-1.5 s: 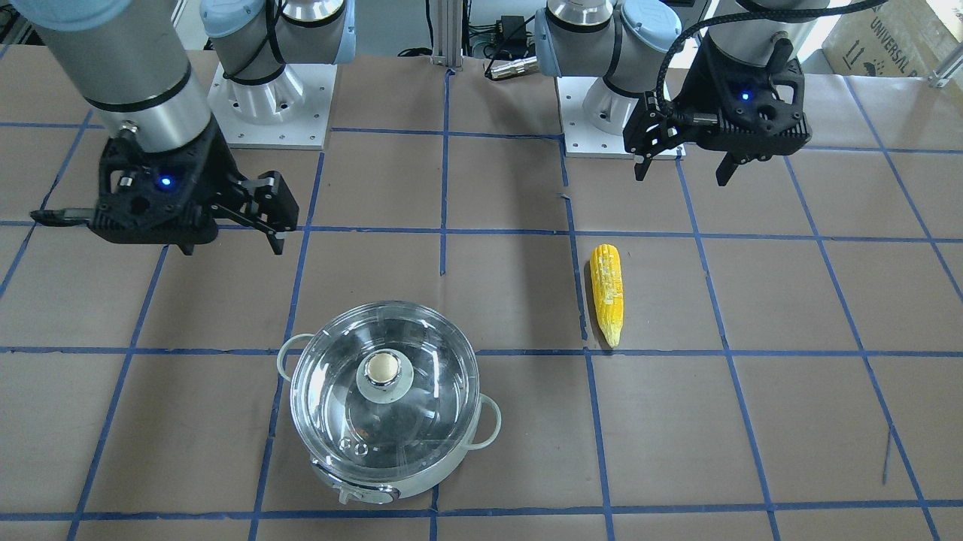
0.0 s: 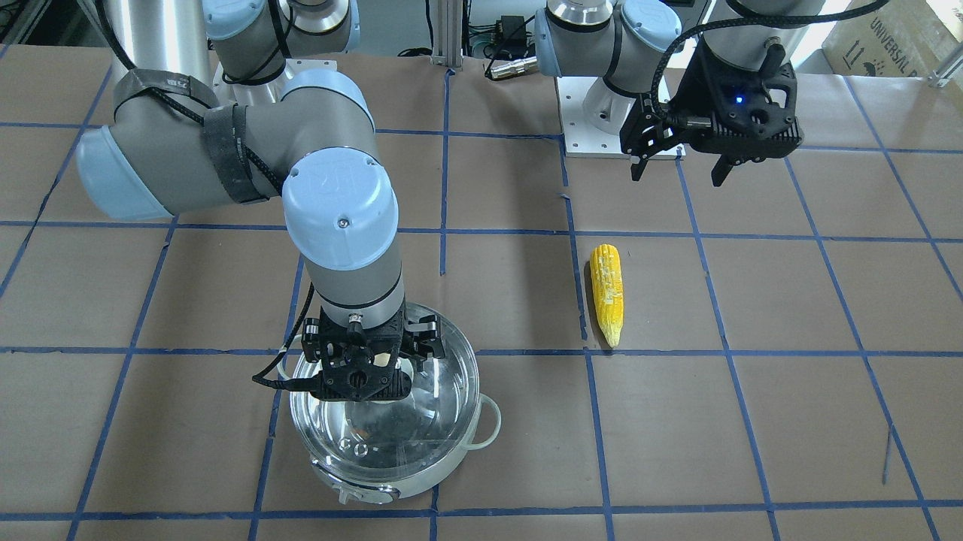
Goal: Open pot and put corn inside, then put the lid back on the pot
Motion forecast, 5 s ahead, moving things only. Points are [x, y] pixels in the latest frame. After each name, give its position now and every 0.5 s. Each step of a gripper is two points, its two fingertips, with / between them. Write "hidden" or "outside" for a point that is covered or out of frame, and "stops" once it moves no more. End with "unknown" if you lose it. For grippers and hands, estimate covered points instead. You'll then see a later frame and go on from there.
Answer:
glass pot lid: [384, 388] [384, 388] [384, 388] [368, 373] [333, 343] [256, 300] [211, 269] [198, 259] stops
yellow corn cob: [606, 293] [606, 293] [606, 293] [606, 293] [606, 293] [606, 293] [606, 293] [606, 293] [606, 293] [609, 301] [612, 312]
robot's left gripper: [709, 185]/[635, 180] [707, 186]/[634, 181] [707, 186]/[634, 181] [707, 185]/[634, 181] [705, 187]/[633, 182] [677, 222]/[615, 217] [646, 265]/[593, 259] [633, 282]/[584, 274] [627, 289]/[583, 283] [617, 293]/[596, 290] [618, 306]/[595, 303]
robot's right gripper: [415, 366]/[345, 367] [412, 372]/[349, 373] [401, 376]/[361, 376] [394, 369]/[356, 370] [353, 327]/[310, 326] [257, 272]/[209, 269] [220, 247]/[174, 244] [206, 241]/[161, 239] stops

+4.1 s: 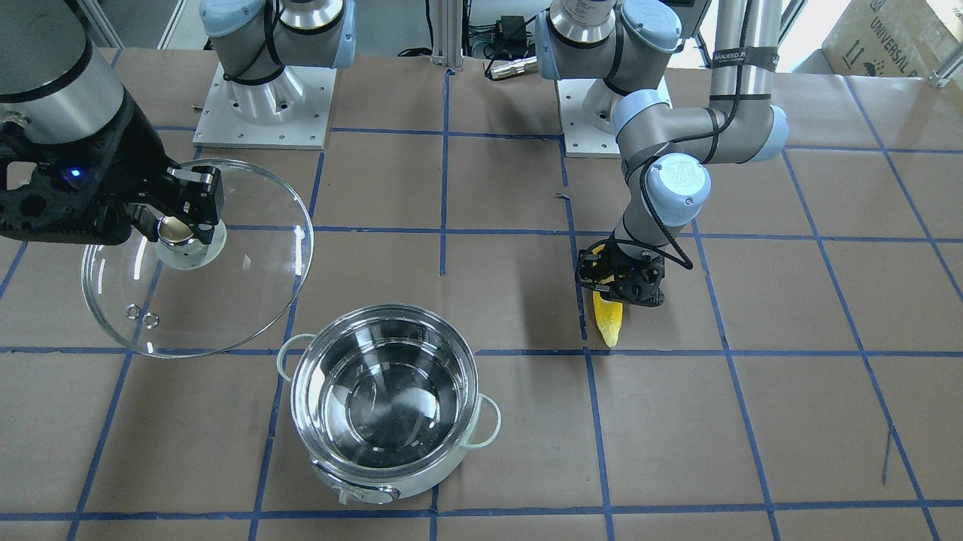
glass pot lid: [197, 258] [198, 258] [199, 257] [198, 257] [197, 257] [197, 257] [197, 256] [202, 257] [249, 276] [296, 294] [341, 313]
yellow corn cob: [606, 293] [609, 304] [605, 317] [505, 359] [440, 393] [423, 416] [414, 411] [406, 407] [407, 405] stops
robot's left gripper: [621, 290]/[587, 285] [619, 296]/[597, 293] [612, 310]/[593, 307] [514, 332]/[497, 330] [438, 366]/[420, 365] [425, 385]/[408, 384] [418, 389]/[400, 388] [436, 391]/[384, 387] [460, 381]/[391, 377] [577, 323]/[504, 320] [708, 214]/[631, 211]
robot's right gripper: [209, 240]/[163, 237] [210, 239]/[164, 237] [209, 239]/[163, 236] [208, 238]/[162, 236] [207, 238]/[162, 236] [207, 238]/[162, 236] [207, 238]/[161, 235] [208, 237]/[163, 235] [210, 235]/[164, 233] [265, 236]/[219, 234] [359, 293]/[316, 294]

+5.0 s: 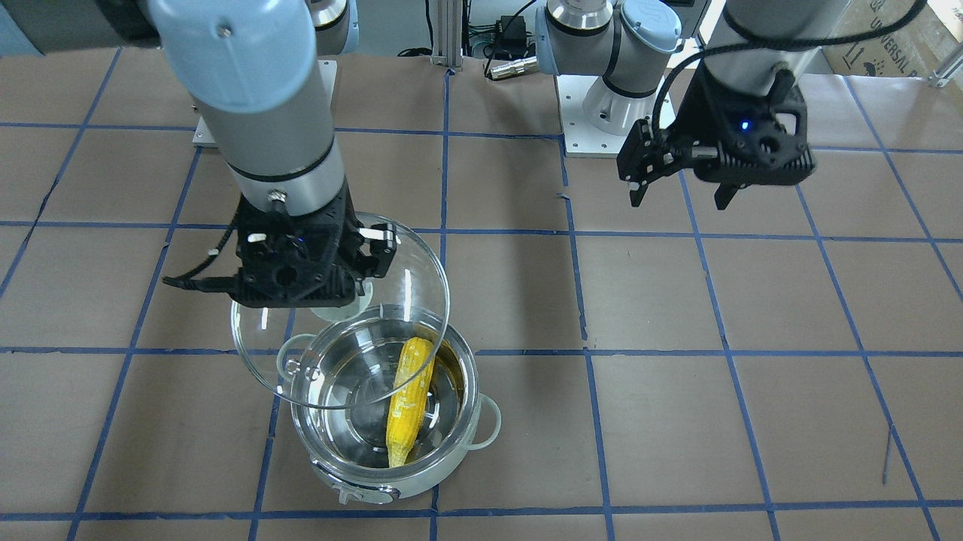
glass pot lid: [340, 311] [359, 338] [379, 366] [388, 380] [387, 382] [387, 385] [388, 387] stops
robot's left gripper: [705, 221]/[628, 218] [714, 187]/[639, 185] stops
robot's right gripper: [353, 287]/[310, 288] [400, 347]/[360, 350] [405, 362]/[367, 365] [404, 367]/[366, 371] [403, 370]/[365, 373] [404, 374]/[366, 377] [405, 378]/[367, 381] [408, 382]/[362, 385] [412, 380]/[351, 385] [373, 345]/[290, 350] [276, 286]/[187, 285]

